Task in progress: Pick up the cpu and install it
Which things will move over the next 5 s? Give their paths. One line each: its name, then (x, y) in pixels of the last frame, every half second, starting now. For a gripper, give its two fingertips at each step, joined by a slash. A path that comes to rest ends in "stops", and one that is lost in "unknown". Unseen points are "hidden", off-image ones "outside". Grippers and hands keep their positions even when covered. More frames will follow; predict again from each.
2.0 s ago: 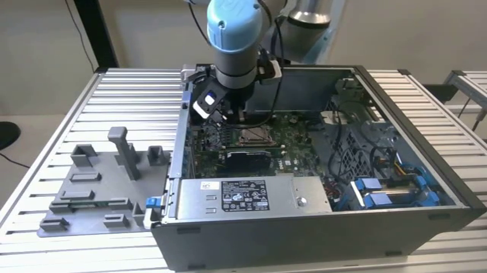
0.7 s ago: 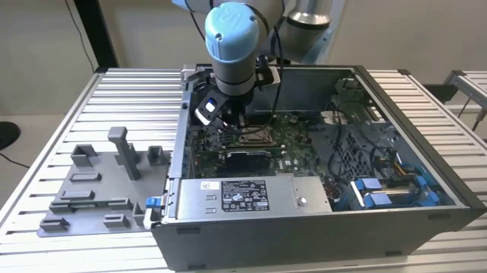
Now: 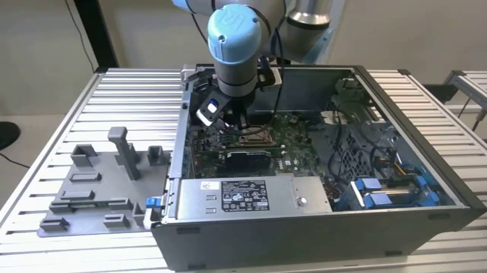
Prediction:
gripper: (238, 120)/(238, 120) (240, 120)/(240, 120) (242, 121)/(242, 121) (244, 121)/(244, 121) (246, 122)/(246, 122) (248, 122)/(248, 122) (249, 123)/(249, 123) (251, 124)/(251, 124) stops

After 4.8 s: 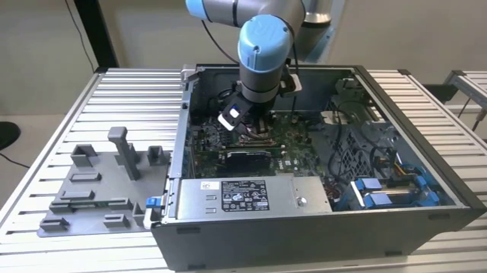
gripper: (254, 124)/(254, 124) (254, 124)/(254, 124) (255, 125)/(255, 125) (255, 125)/(255, 125) (255, 125)/(255, 125) (255, 125)/(255, 125) (255, 126)/(255, 126) (255, 123)/(255, 123) (250, 117)/(250, 117) (242, 113)/(242, 113) (238, 113)/(238, 113)

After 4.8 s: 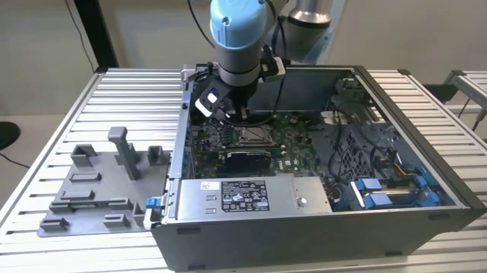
gripper: (238, 113)/(238, 113) (238, 114)/(238, 114) (238, 117)/(238, 117) (238, 119)/(238, 119) (239, 120)/(239, 120) (241, 120)/(241, 120) (242, 121)/(242, 121) (243, 121)/(243, 121) (245, 122)/(245, 122) (248, 122)/(248, 122) (249, 123)/(249, 123)

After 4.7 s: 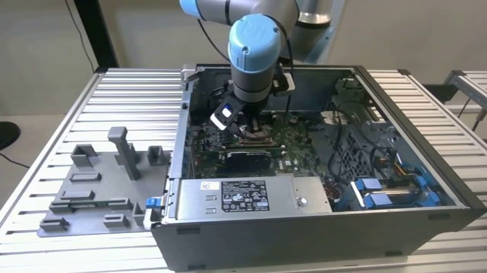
gripper: (248, 123)/(248, 123) (250, 123)/(250, 123) (252, 124)/(252, 124) (253, 124)/(253, 124) (253, 124)/(253, 124) (254, 124)/(254, 124) (254, 123)/(254, 123) (252, 118)/(252, 118) (244, 117)/(244, 117) (237, 119)/(237, 119) (236, 121)/(236, 121)

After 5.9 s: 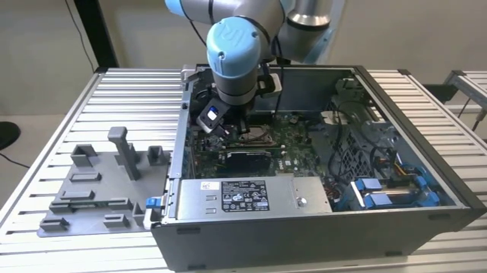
gripper: (239, 122)/(239, 122) (243, 122)/(243, 122) (247, 122)/(247, 122) (249, 122)/(249, 122) (252, 123)/(252, 123) (255, 124)/(255, 124) (258, 124)/(258, 124) (259, 125)/(259, 125) (260, 125)/(260, 125) (260, 123)/(260, 123) (254, 117)/(254, 117)

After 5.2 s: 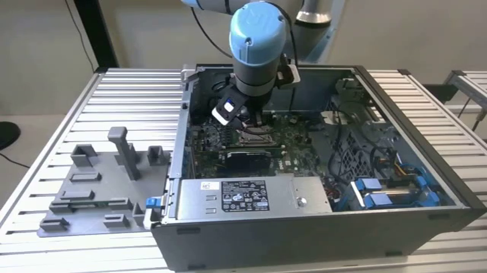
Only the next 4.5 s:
gripper: (251, 116)/(251, 116) (242, 115)/(242, 115) (238, 116)/(238, 116) (238, 118)/(238, 118) (236, 118)/(236, 118) (238, 114)/(238, 114) (238, 117)/(238, 117) stops

